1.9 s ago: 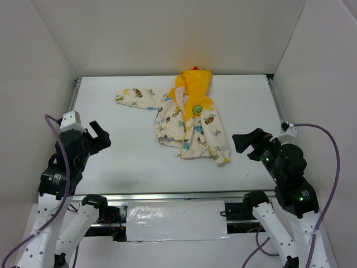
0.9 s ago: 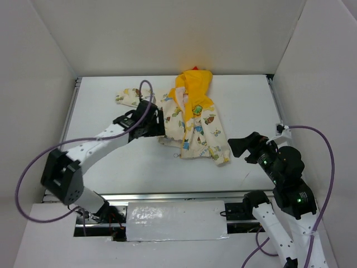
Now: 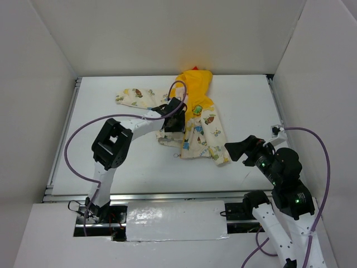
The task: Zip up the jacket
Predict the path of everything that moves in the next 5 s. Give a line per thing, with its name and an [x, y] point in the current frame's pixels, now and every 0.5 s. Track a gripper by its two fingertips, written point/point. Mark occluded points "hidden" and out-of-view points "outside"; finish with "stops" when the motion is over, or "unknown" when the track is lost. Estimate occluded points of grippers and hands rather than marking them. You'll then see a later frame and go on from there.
yellow and cream hooded jacket: [185, 117] [185, 117] [182, 119] [177, 122] stops
robot's left gripper: [174, 131]/[183, 130] [181, 131]/[181, 131] [164, 119]/[164, 119] [148, 148]/[157, 147] [159, 149]/[169, 149] [154, 155]/[163, 157] [157, 156]/[164, 158] [163, 157]/[163, 157] [162, 147]/[162, 147] [160, 148]/[160, 148] [159, 151]/[159, 151]
robot's right gripper: [226, 143]/[241, 146] [226, 144]/[241, 147] [213, 144]/[226, 146] [192, 148]/[206, 150] [191, 147]/[205, 148] [193, 145]/[207, 147] [193, 147]/[208, 149] [193, 147]/[208, 149] [189, 155]/[203, 156] [183, 161]/[193, 160] [186, 166]/[194, 165]

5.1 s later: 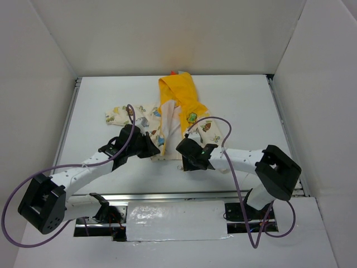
robot's left gripper: [159, 151]/[159, 151] [159, 150]/[159, 150] [165, 146]/[165, 146] [169, 141]/[169, 141] [169, 140]/[169, 140] [165, 138]/[165, 138] [165, 137]/[165, 137] [163, 137]/[163, 137] [164, 135]/[164, 135] stops
robot's right gripper: [186, 167]/[194, 166] [187, 166]/[187, 166] [186, 144]/[186, 144] [180, 147]/[180, 147] [181, 152]/[181, 152] [184, 136]/[184, 136] [175, 143]/[175, 143] [179, 135]/[179, 135] [181, 149]/[181, 149] [182, 140]/[182, 140] [182, 134]/[182, 134]

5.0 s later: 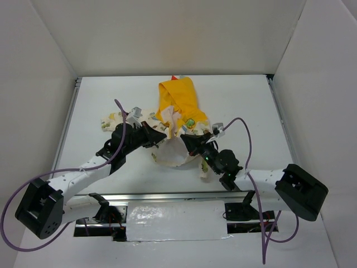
robot's right gripper: [182, 134]/[182, 134] [180, 140]/[180, 140] [178, 139]/[178, 139] stops

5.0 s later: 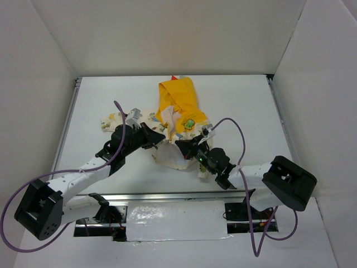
robot's left gripper: [164, 135]/[164, 135] [164, 136]/[164, 136] [164, 135]/[164, 135] [164, 135]/[164, 135] [164, 135]/[164, 135] [164, 135]/[164, 135] [165, 136]/[165, 136] [165, 136]/[165, 136] [166, 137]/[166, 137] [168, 140]/[168, 140] [167, 147]/[167, 147]

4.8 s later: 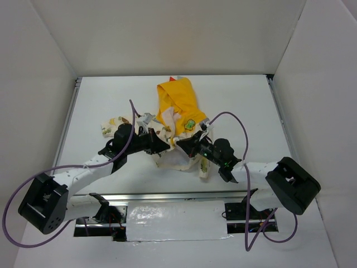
robot's left gripper: [170, 146]/[170, 146] [166, 146]/[166, 146] [169, 152]/[169, 152] [170, 155]/[170, 155] [172, 155]/[172, 155] [175, 155]/[175, 155] stops
robot's right gripper: [177, 141]/[177, 141] [177, 143]/[177, 143] [175, 145]/[180, 144] [176, 138]/[187, 135] [174, 169]/[184, 169] [171, 165]/[180, 166] [173, 163]/[177, 163] [176, 162]/[176, 162] [176, 159]/[176, 159] [179, 155]/[179, 155] [180, 156]/[180, 156]

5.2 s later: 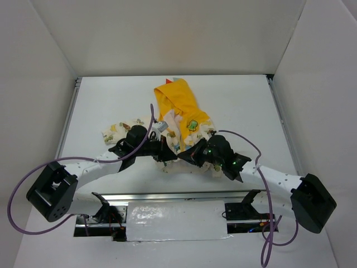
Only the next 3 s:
yellow and cream hooded jacket: [175, 130] [176, 131] [176, 132] [177, 133] [180, 133] [185, 127] [188, 121]
robot's left gripper: [177, 157]/[177, 157] [178, 159]/[178, 159] [178, 161]/[178, 161] [178, 162]/[178, 162] [176, 168]/[176, 168] [175, 152]/[176, 152] [146, 144]/[164, 142]
robot's right gripper: [179, 155]/[179, 155] [183, 159]/[183, 159] [185, 148]/[185, 148] [185, 138]/[185, 138] [187, 108]/[187, 108] [192, 83]/[192, 83] [206, 46]/[216, 59]

